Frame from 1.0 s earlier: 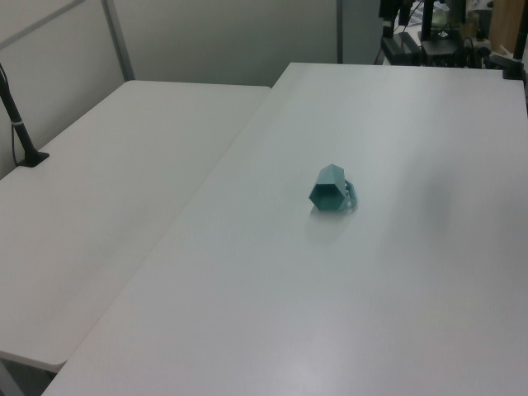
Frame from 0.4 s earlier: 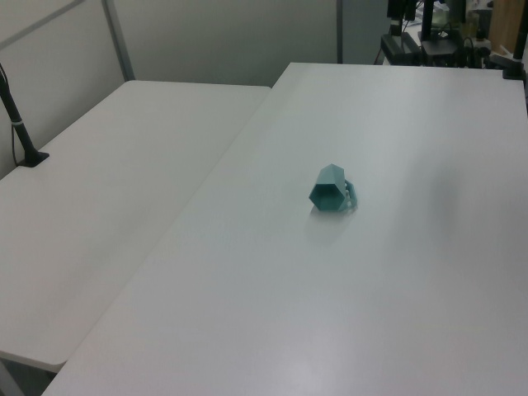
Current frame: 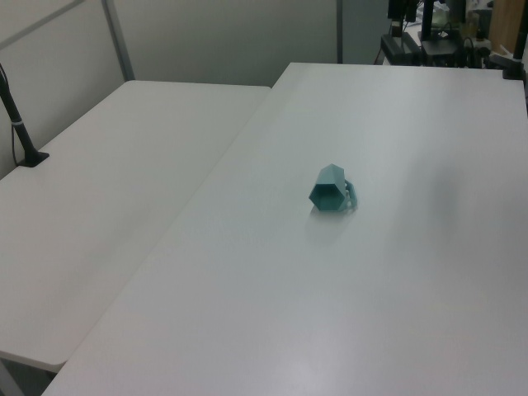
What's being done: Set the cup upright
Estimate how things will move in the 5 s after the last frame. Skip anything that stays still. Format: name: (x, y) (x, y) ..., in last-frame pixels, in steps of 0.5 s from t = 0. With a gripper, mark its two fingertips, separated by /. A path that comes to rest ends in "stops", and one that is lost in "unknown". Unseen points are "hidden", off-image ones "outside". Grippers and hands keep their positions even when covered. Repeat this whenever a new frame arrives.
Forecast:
teal hexagonal cup: (332, 189) (332, 189) (332, 189) (332, 189) (332, 189) (332, 189) hidden (332, 189) (332, 189) hidden (328, 178)
gripper: (411, 21)/(397, 35) (410, 22)/(397, 36) (398, 30)/(384, 49) (370, 69)/(357, 103) (349, 103)/(342, 144) (343, 145)/(339, 185) (331, 163)/(328, 202) (327, 160)/(325, 197) (327, 172)/(326, 191) (326, 173)/(325, 178) (327, 161)/(326, 165)

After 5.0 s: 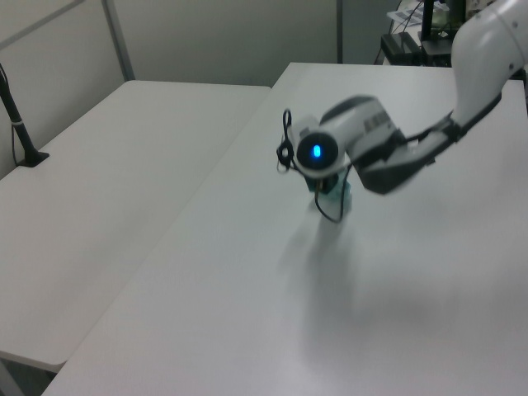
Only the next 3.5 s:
teal hexagonal cup: (328, 178) (331, 151) (344, 137) (373, 136) (385, 148) (382, 158) stops
gripper: (327, 160)/(326, 164) (333, 128)/(333, 130) (347, 119)/(346, 120) (389, 114)/(388, 114) (390, 135)/(389, 136) (387, 143)/(386, 143) (395, 135)/(382, 144) (396, 85)/(377, 97)

